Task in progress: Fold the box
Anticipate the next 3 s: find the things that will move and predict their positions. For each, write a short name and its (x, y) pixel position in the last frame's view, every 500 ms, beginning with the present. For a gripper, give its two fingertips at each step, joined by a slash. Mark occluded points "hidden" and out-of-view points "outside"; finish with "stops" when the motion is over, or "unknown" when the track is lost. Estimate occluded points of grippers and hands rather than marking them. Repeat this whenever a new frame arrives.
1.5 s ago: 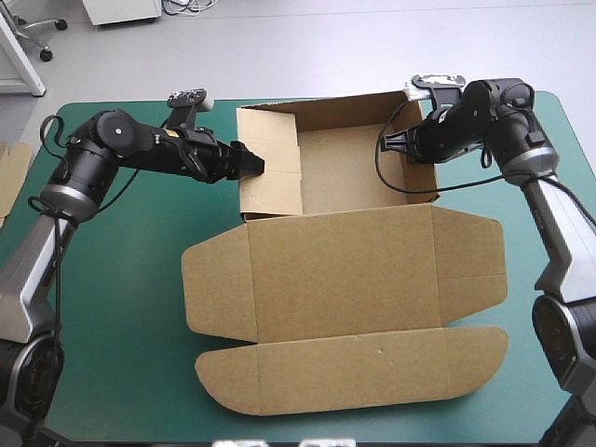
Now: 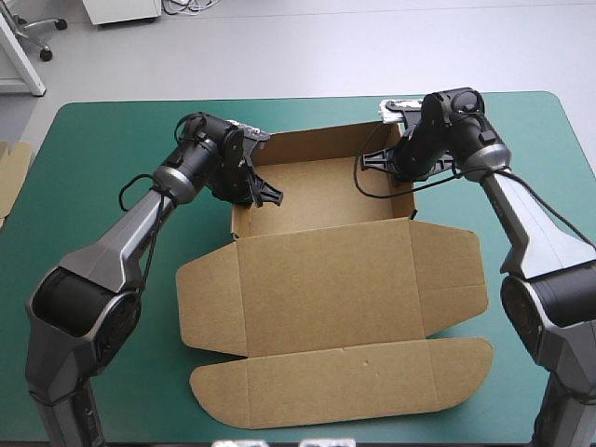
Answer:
brown cardboard box: (332, 287) (318, 288) (305, 289) (302, 292) (300, 292) (294, 292) (292, 292)
left gripper: (282, 197)/(238, 201) (279, 193)/(231, 200) (268, 189)/(223, 200) (267, 190)/(222, 203) (267, 188)/(221, 202) (265, 185)/(220, 197) (262, 174)/(221, 186)
right gripper: (361, 163)/(410, 175) (352, 169)/(401, 180) (341, 176)/(390, 186) (338, 183)/(387, 192) (338, 185)/(386, 193) (340, 186)/(386, 193) (345, 175)/(387, 183)

